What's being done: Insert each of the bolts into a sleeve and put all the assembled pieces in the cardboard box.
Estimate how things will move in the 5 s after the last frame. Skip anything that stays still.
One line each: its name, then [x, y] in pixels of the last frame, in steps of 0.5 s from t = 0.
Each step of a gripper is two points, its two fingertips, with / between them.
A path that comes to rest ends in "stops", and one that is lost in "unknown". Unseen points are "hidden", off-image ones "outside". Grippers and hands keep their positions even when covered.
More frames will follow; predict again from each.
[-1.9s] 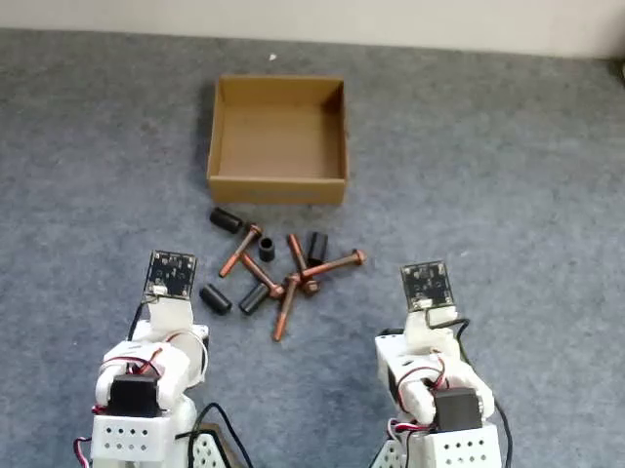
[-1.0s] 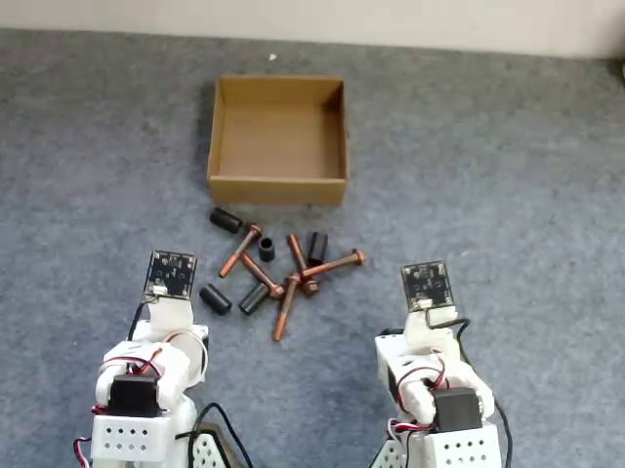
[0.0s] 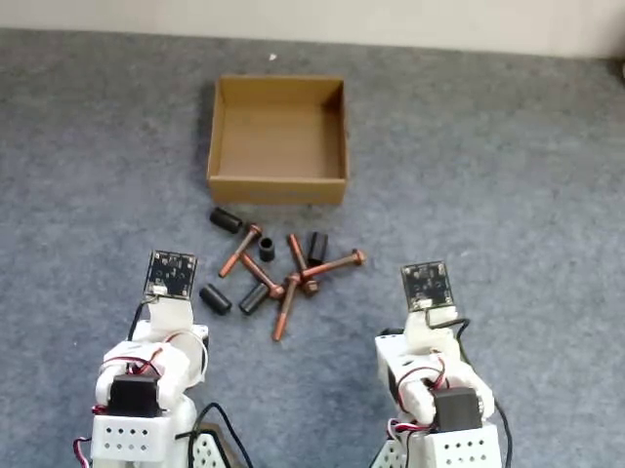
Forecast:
copper bolt: [334, 264] [334, 264] [334, 264] [334, 264] [334, 264] [334, 264] [334, 264] [334, 265] [337, 275] [341, 287] [342, 290]
left gripper: [174, 337]/[182, 338] [174, 337]/[182, 338] [175, 337]/[183, 338] [163, 336]/[172, 336] [152, 334]/[160, 333] [149, 333]/[158, 332] [149, 333]/[158, 332] [149, 333]/[158, 332] [149, 333]/[158, 332] [149, 333]/[158, 332] [169, 318]/[177, 320]
right gripper: [409, 345]/[418, 344] [409, 345]/[418, 344] [409, 345]/[418, 344] [395, 323]/[405, 321] [382, 300]/[391, 297] [328, 249]/[349, 246] [307, 242]/[333, 239] [307, 248]/[328, 247] [347, 255]/[367, 254] [397, 262]/[417, 262] [427, 268]/[445, 271]

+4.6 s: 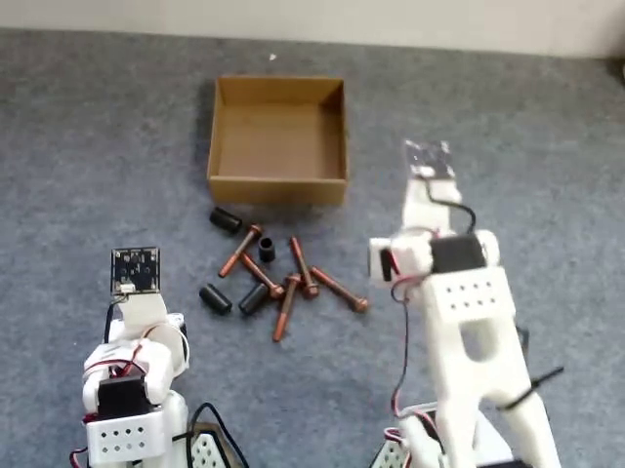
copper bolt: [304, 268] [304, 268] [304, 268] [304, 268] [304, 268] hidden hidden hidden hidden [295, 283] [295, 283]
left gripper: [149, 333]/[158, 332] [174, 315]/[182, 316] [198, 296]/[205, 300] [236, 275]/[244, 285] [303, 265]/[309, 291] [338, 276]/[338, 300] [344, 283]/[343, 297] [337, 277]/[337, 289] [326, 268]/[328, 279] [314, 259]/[319, 269] [273, 246]/[283, 254]
right gripper: [407, 263]/[427, 263] [432, 270]/[450, 273] [456, 276]/[473, 282] [481, 283]/[497, 292] [489, 285]/[505, 294] [491, 287]/[507, 296] [491, 287]/[507, 296] [493, 284]/[508, 294] [494, 282]/[510, 291] [496, 279]/[512, 289] [469, 267]/[487, 276]

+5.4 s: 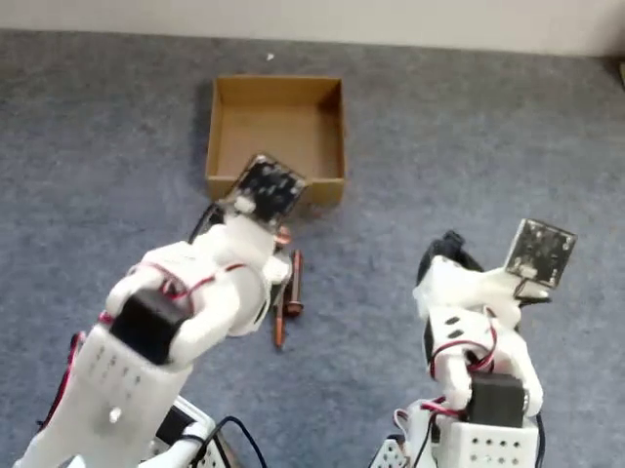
copper bolt: [273, 254] [267, 248] [257, 240] [247, 233] [246, 232] [248, 230] [257, 234] [267, 248] [292, 254] [335, 242] [355, 223]
black sleeve: [450, 245] [364, 239] [325, 250] [286, 262] [278, 264] [275, 267] [274, 268] [275, 268] [293, 259] [334, 240] [356, 221]
left gripper: [270, 242]/[284, 249] [260, 238]/[279, 242] [248, 230]/[268, 232] [236, 223]/[257, 222] [234, 222]/[256, 221] [235, 220]/[257, 219] [244, 224]/[266, 223] [253, 236]/[280, 238] [253, 250]/[286, 257] [210, 258]/[245, 264] [156, 256]/[179, 256]
right gripper: [436, 244]/[461, 251] [353, 241]/[376, 240] [314, 255]/[337, 247] [275, 269]/[298, 255] [268, 272]/[290, 256] [265, 275]/[286, 259] [265, 276]/[285, 259] [265, 275]/[286, 259] [284, 264]/[305, 250] [325, 240]/[347, 232] [346, 220]/[369, 213]

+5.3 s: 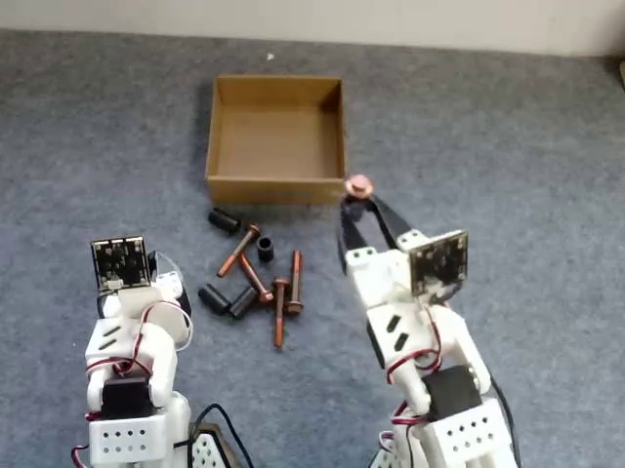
cardboard box: [276, 139] [276, 139] [276, 139] [276, 139] [276, 139] [276, 139] [276, 140] [283, 145] [290, 149] stops
copper bolt: [356, 207] [322, 154] [300, 123] [302, 139] [304, 148] [306, 152] [308, 151] [322, 162] [336, 172] stops
black sleeve: [356, 205] [322, 154] [299, 123] [297, 145] [298, 160] [300, 167] [302, 168] [315, 178] [329, 188] stops
right gripper: [346, 204]/[370, 197] [310, 153]/[334, 147] [288, 122]/[311, 117] [289, 131]/[317, 126] [293, 139]/[324, 132] [302, 144]/[332, 137] [330, 182]/[353, 177] [303, 219]/[325, 209] [276, 256]/[296, 241] [258, 261]/[276, 245] [255, 258]/[270, 246]

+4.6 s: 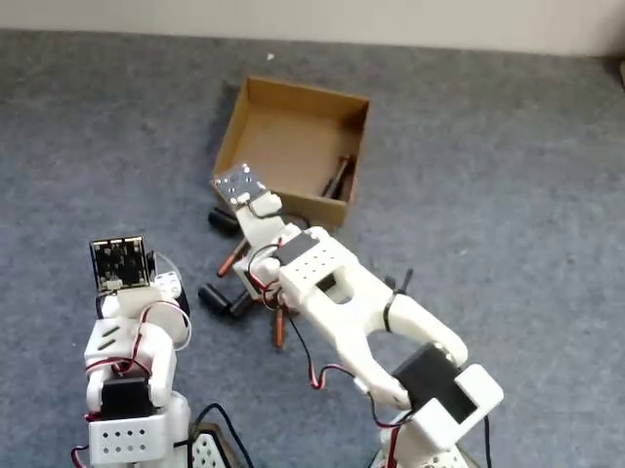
left gripper: [153, 254]/[164, 255] [153, 254]/[164, 255] [153, 254]/[164, 255] [153, 254]/[164, 255] [153, 254]/[164, 255] [153, 254]/[164, 255] [153, 254]/[164, 255] [153, 254]/[164, 255] [153, 254]/[164, 255] [153, 263]/[164, 265] [155, 290]/[168, 293]
right gripper: [257, 261]/[275, 245] [255, 257]/[269, 246] [267, 264]/[284, 249] [261, 262]/[276, 246] [249, 259]/[261, 241] [263, 269]/[274, 254] [333, 305]/[348, 293] [347, 329]/[363, 317] [348, 331]/[365, 320] [359, 328]/[376, 318] [373, 316]/[392, 309]

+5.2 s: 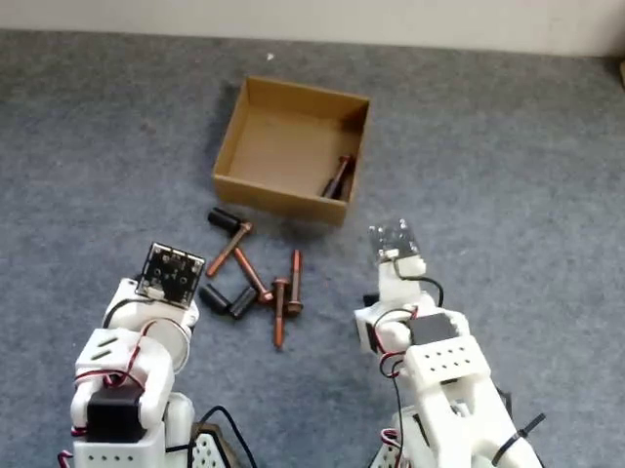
black sleeve: [332, 190] [332, 190] [332, 190] [332, 190] [332, 190] [332, 190] [329, 207] [324, 236] [310, 263] [262, 286] [257, 290]
black sleeve: hidden hidden hidden hidden hidden hidden hidden hidden [310, 263] [262, 286] [257, 290]
copper bolt: [229, 249] [229, 249] [229, 249] [229, 248] [225, 248] [218, 247] [208, 243] [197, 236] [191, 229] [214, 230] [228, 241]
left gripper: [156, 302]/[170, 306] [172, 283]/[188, 291] [207, 244]/[228, 256] [219, 235]/[239, 248] [222, 236]/[235, 246] [217, 237]/[228, 244] [205, 234]/[218, 239] [192, 228]/[208, 231] [183, 222]/[201, 221] [204, 224]/[224, 221] [218, 233]/[239, 231]
right gripper: [379, 310]/[398, 305] [378, 304]/[397, 299] [378, 304]/[397, 299] [378, 304]/[397, 299] [378, 304]/[397, 299] [378, 304]/[397, 299] [360, 295]/[381, 290] [331, 280]/[353, 274] [298, 272]/[321, 264] [253, 295]/[273, 280] [248, 299]/[269, 282]

